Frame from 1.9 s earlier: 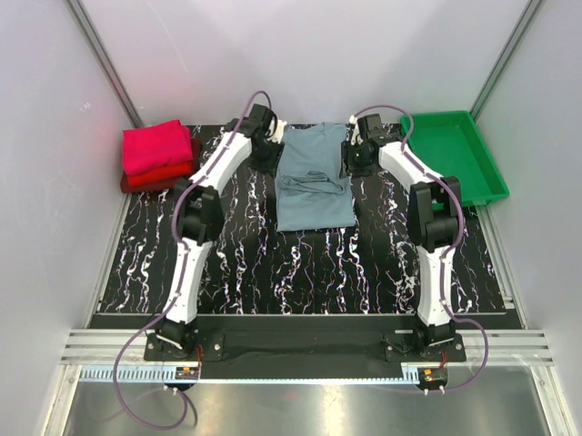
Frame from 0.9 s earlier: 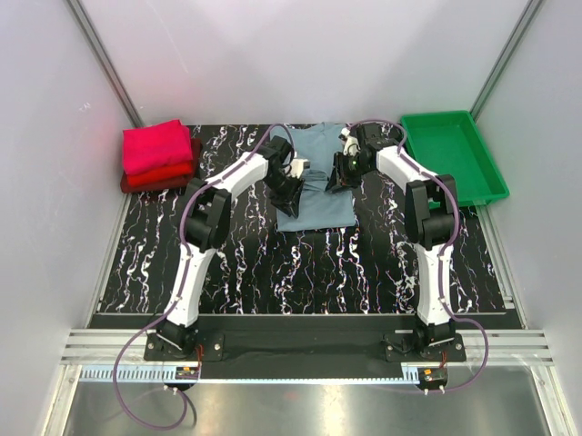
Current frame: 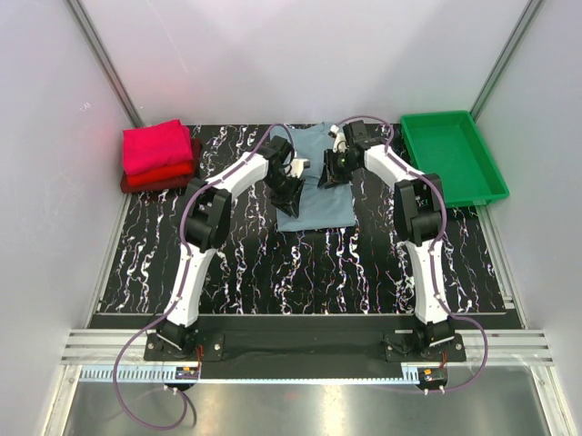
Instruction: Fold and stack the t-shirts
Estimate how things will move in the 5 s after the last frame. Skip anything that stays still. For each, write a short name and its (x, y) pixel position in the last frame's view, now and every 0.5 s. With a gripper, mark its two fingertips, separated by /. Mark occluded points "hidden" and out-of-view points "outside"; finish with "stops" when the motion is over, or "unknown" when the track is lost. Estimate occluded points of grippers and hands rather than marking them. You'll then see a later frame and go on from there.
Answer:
robot's left gripper: (292, 215)/(298, 216) (291, 215)/(297, 217) (289, 216)/(296, 217) (289, 216)/(295, 217) (289, 217)/(295, 218) (278, 207)/(295, 213) (261, 218)/(279, 219) (272, 226)/(288, 225) (280, 229)/(291, 229) (286, 230)/(286, 230) (289, 215)/(289, 215)
robot's right gripper: (320, 186)/(325, 187) (317, 154)/(324, 154) (319, 180)/(325, 180) (317, 192)/(323, 193) (315, 173)/(322, 174) (326, 165)/(335, 166) (355, 202)/(363, 209) (351, 215)/(358, 222) (346, 219)/(349, 222) (348, 223)/(348, 223) (352, 216)/(352, 216)

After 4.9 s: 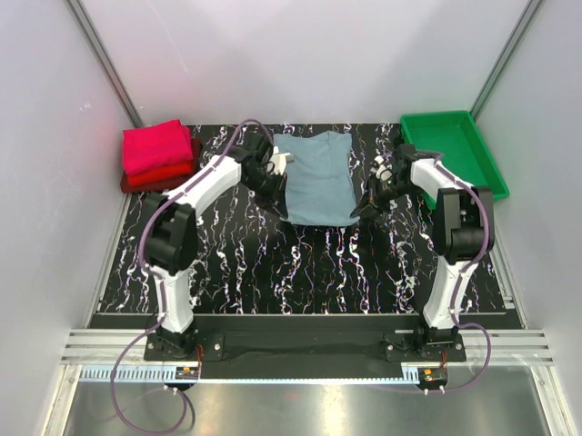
blue-grey t-shirt: (316, 180) (316, 198) (316, 206) (310, 199) stops
robot's left gripper: (287, 218)/(288, 218) (287, 229)/(287, 229) (279, 221)/(279, 221) (278, 185)/(278, 185) (261, 186)/(275, 187) (252, 181)/(276, 183) (258, 203)/(280, 199) (271, 198)/(286, 194) (265, 198)/(283, 193) (272, 204)/(283, 191) (289, 205)/(292, 202)
robot's right gripper: (352, 217)/(352, 217) (356, 221)/(356, 221) (355, 207)/(355, 207) (341, 166)/(341, 166) (330, 157)/(342, 162) (328, 157)/(339, 161) (324, 182)/(334, 187) (321, 184)/(331, 189) (321, 185)/(332, 190) (322, 188)/(333, 193) (323, 189)/(335, 194)

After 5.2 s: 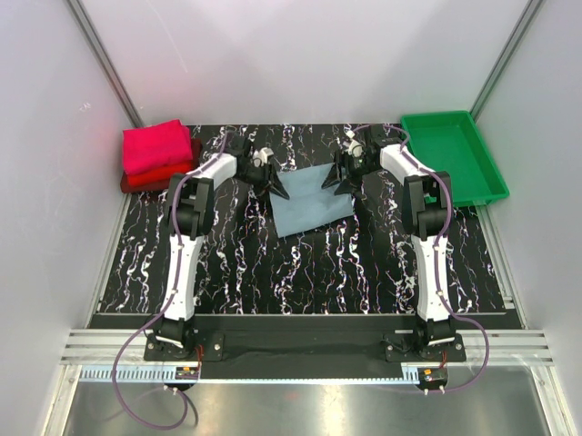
blue-grey t-shirt: (311, 198) (292, 192) (254, 176) (226, 166) (219, 162) (225, 173) stops
robot's left gripper: (284, 200)/(288, 197) (264, 187)/(269, 187) (228, 167)/(232, 168) (199, 160)/(202, 160) (191, 146)/(193, 146) (204, 165)/(206, 166) (194, 165)/(212, 169) (161, 169)/(181, 171) (170, 182)/(189, 182) (162, 191)/(180, 188) (166, 194)/(184, 191)
robot's right gripper: (323, 189)/(335, 194) (320, 190)/(332, 195) (344, 172)/(357, 178) (344, 175)/(357, 181) (344, 177)/(357, 183) (344, 178)/(357, 185) (344, 178)/(357, 185) (344, 178)/(357, 184) (279, 174)/(289, 175) (271, 205)/(282, 201) (254, 207)/(261, 199)

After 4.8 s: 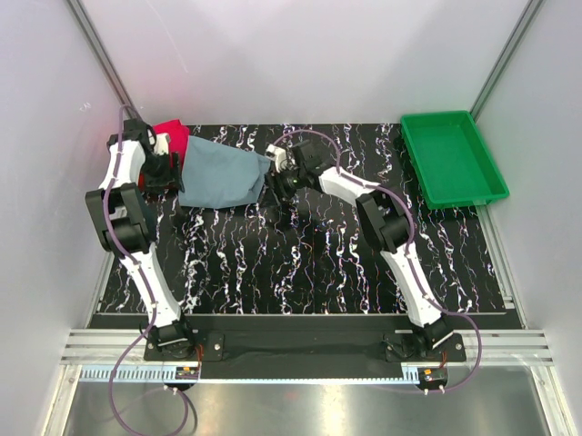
blue-grey t-shirt: (221, 173) (221, 173) (221, 173) (221, 173) (221, 173) (221, 173) (235, 184) (253, 193) (257, 195) (263, 194) (270, 193)
robot's left gripper: (166, 194)/(183, 190) (167, 198)/(184, 193) (165, 198)/(182, 194) (164, 198)/(181, 194) (164, 198)/(181, 193) (164, 197)/(181, 193) (165, 198)/(182, 194) (177, 196)/(194, 189) (215, 214)/(226, 200) (232, 205)/(242, 191) (244, 202)/(254, 190)
robot's right gripper: (261, 207)/(269, 201) (245, 197)/(251, 187) (244, 196)/(250, 186) (245, 198)/(251, 187) (247, 200)/(253, 193) (247, 196)/(250, 194) (265, 208)/(265, 208) (291, 200)/(291, 200) (291, 196)/(297, 194) (278, 184)/(283, 183) (273, 206)/(278, 205)

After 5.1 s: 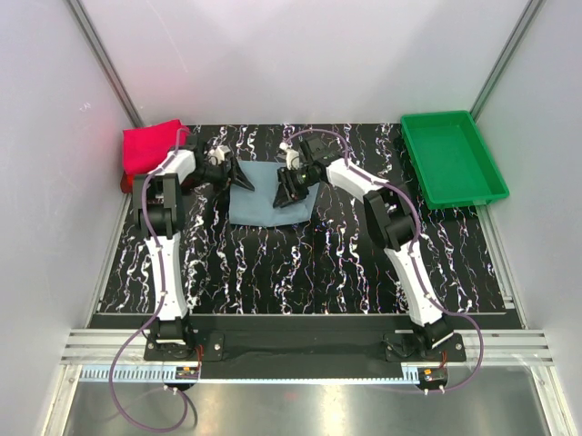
blue-grey t-shirt: (272, 193) (275, 193) (278, 194) (231, 178) (190, 162) (182, 150) (176, 139) (175, 144) (173, 151) (169, 151) (166, 149)
robot's left gripper: (244, 201)/(254, 190) (248, 198)/(256, 191) (258, 197)/(259, 197) (200, 168)/(201, 168) (179, 154)/(181, 154) (170, 146)/(172, 146) (156, 130)/(158, 130) (153, 134)/(155, 134) (144, 144)/(146, 144) (143, 149)/(144, 149) (135, 138)/(137, 138)
robot's right gripper: (275, 207)/(280, 206) (284, 207)/(290, 206) (289, 205)/(295, 204) (318, 176)/(325, 174) (317, 183)/(324, 182) (318, 190)/(325, 189) (319, 190)/(326, 188) (320, 191)/(327, 190) (321, 194)/(328, 193) (318, 196)/(325, 194) (317, 197)/(323, 195)

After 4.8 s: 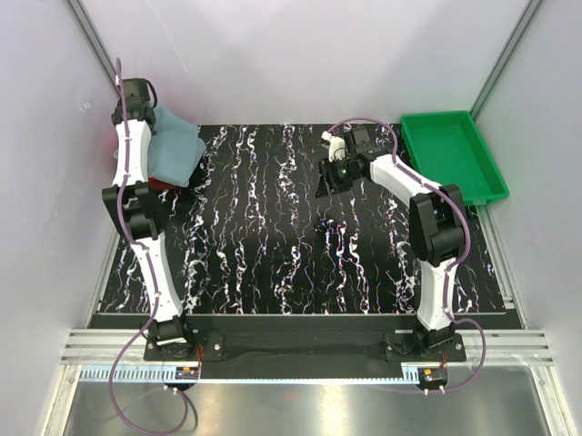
blue-grey t-shirt: (166, 149) (166, 148) (166, 145) (160, 133) (150, 134) (145, 145) stops
robot's left gripper: (135, 139)/(136, 139) (136, 139)/(138, 139) (142, 130)/(144, 130) (139, 113)/(140, 113) (119, 116)/(121, 116) (110, 141)/(126, 140) (124, 124)/(153, 126) (164, 126)/(188, 130) (148, 121)/(170, 123) (163, 125)/(181, 129) (161, 135)/(172, 138)
robot's right gripper: (317, 197)/(324, 195) (317, 196)/(323, 194) (316, 194)/(323, 192) (316, 194)/(323, 192) (316, 199)/(323, 197) (316, 199)/(323, 197) (317, 197)/(325, 194) (328, 181)/(337, 178) (327, 193)/(335, 191) (326, 184)/(334, 184) (326, 184)/(333, 184)

